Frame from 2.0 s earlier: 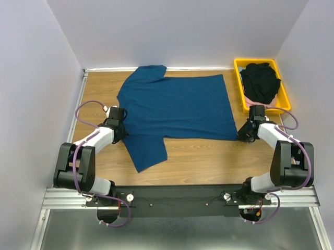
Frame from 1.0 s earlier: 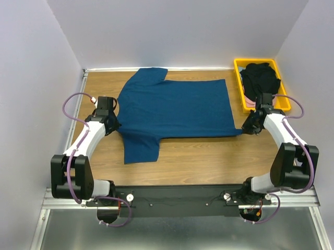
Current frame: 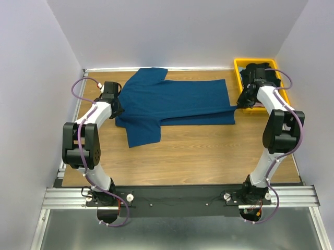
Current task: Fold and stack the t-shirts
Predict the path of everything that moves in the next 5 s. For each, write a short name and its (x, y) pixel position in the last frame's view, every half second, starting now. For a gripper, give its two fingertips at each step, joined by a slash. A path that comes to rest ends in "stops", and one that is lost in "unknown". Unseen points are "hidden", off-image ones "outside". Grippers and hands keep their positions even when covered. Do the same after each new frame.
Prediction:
robot's left gripper: (117, 114)/(117, 114) (117, 112)/(117, 112) (118, 109)/(118, 109) (114, 114)/(119, 111) (109, 120)/(117, 114) (111, 121)/(117, 115) (114, 120)/(114, 120) (110, 129)/(110, 129) (104, 125)/(113, 119) (124, 140)/(133, 137) (130, 143)/(131, 143)
robot's right gripper: (238, 108)/(238, 108) (236, 105)/(236, 105) (234, 108)/(234, 108) (232, 104)/(237, 106) (226, 101)/(231, 105) (221, 105)/(225, 108) (220, 114)/(224, 118) (224, 116)/(228, 120) (225, 115)/(230, 118) (214, 119)/(221, 123) (213, 123)/(220, 127)

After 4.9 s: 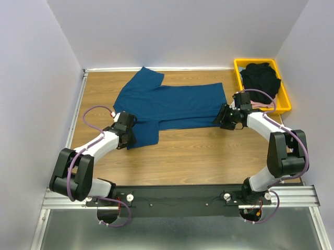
robot's left gripper: (128, 144)/(133, 143) (133, 114)/(133, 114) (132, 90)/(132, 90) (126, 92)/(137, 87) (132, 104)/(145, 101) (131, 118)/(144, 116) (130, 125)/(143, 123) (129, 127)/(142, 125) (123, 124)/(136, 121) (123, 124)/(136, 122) (122, 126)/(135, 123)
robot's right gripper: (213, 123)/(220, 127) (214, 121)/(221, 124) (214, 111)/(222, 114) (214, 112)/(222, 115) (214, 111)/(223, 118) (213, 107)/(221, 116) (212, 105)/(220, 114) (211, 92)/(218, 100) (213, 97)/(221, 105) (212, 105)/(220, 113) (211, 100)/(219, 108)

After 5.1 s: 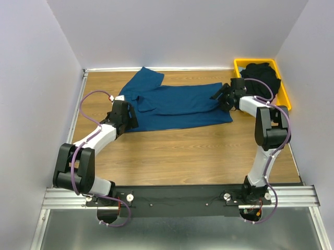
blue t-shirt: (170, 105) (170, 105) (170, 105) (171, 106) (172, 109) (173, 115) stops
robot's left gripper: (122, 126)/(135, 123) (121, 126)/(135, 123) (122, 122)/(132, 119) (119, 125)/(129, 122) (117, 131)/(126, 128) (109, 127)/(122, 122) (109, 126)/(122, 121) (109, 126)/(122, 121) (109, 126)/(122, 121) (113, 115)/(124, 110) (113, 118)/(123, 113)
robot's right gripper: (211, 98)/(218, 106) (211, 90)/(217, 99) (220, 104)/(226, 110) (221, 113)/(225, 117) (228, 126)/(232, 131) (226, 124)/(233, 133) (213, 115)/(220, 123) (213, 107)/(219, 116) (212, 110)/(219, 117) (183, 102)/(190, 102) (146, 118)/(148, 117)

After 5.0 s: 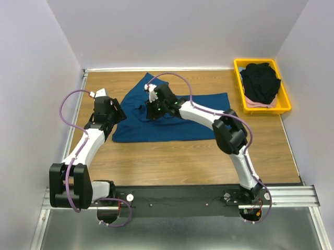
robot's left gripper: (113, 118)/(123, 113) (112, 126)/(122, 122) (113, 128)/(123, 124) (120, 114)/(126, 111) (130, 107)/(134, 105) (134, 108)/(137, 106) (136, 102)/(136, 102) (140, 96)/(140, 96) (134, 97)/(144, 93) (110, 126)/(121, 119) (112, 138)/(119, 131)
robot's right gripper: (147, 117)/(149, 116) (140, 120)/(142, 118) (143, 121)/(143, 120) (145, 114)/(145, 114) (147, 114)/(147, 114) (148, 114)/(148, 114) (150, 111)/(150, 111) (164, 101)/(165, 101) (167, 104)/(173, 103) (197, 115)/(208, 116) (222, 124)/(230, 130)

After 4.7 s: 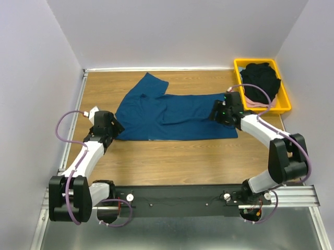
blue t-shirt: (173, 114) (172, 115) (172, 115) (171, 117) (171, 119) (172, 120) (174, 120) stops
robot's left gripper: (110, 135)/(120, 127) (113, 137)/(119, 131) (114, 137)/(118, 133) (109, 140)/(109, 140) (106, 145)/(108, 139) (100, 110)/(106, 104) (103, 106)/(110, 101) (112, 97)/(120, 94) (121, 95)/(128, 93) (127, 100)/(133, 99) (128, 100)/(131, 100)
robot's right gripper: (209, 118)/(219, 121) (222, 125)/(230, 131) (227, 127)/(233, 134) (233, 129)/(237, 137) (233, 133)/(237, 140) (219, 115)/(225, 120) (220, 120)/(225, 127) (223, 92)/(229, 97) (214, 100)/(221, 103) stops

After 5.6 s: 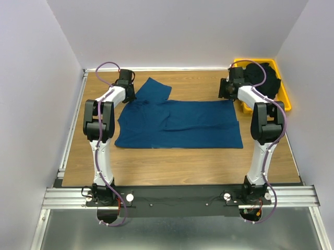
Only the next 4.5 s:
blue t-shirt: (176, 121) (175, 121) (175, 120) (175, 120) (175, 120) (177, 122) (177, 127) (176, 129) stops
robot's left gripper: (130, 101)/(130, 101) (128, 100)/(128, 100) (128, 100)/(128, 100) (128, 100)/(128, 100) (125, 96)/(125, 96) (122, 102)/(122, 102) (121, 110)/(121, 110) (122, 120)/(122, 120) (113, 113)/(124, 109) (126, 100)/(136, 98)
robot's right gripper: (220, 96)/(228, 97) (223, 99)/(230, 99) (224, 99)/(231, 100) (226, 99)/(226, 99) (228, 96)/(228, 96) (235, 102)/(235, 102) (240, 112)/(240, 112) (239, 121)/(239, 121) (237, 113)/(245, 118) (200, 104)/(208, 106)

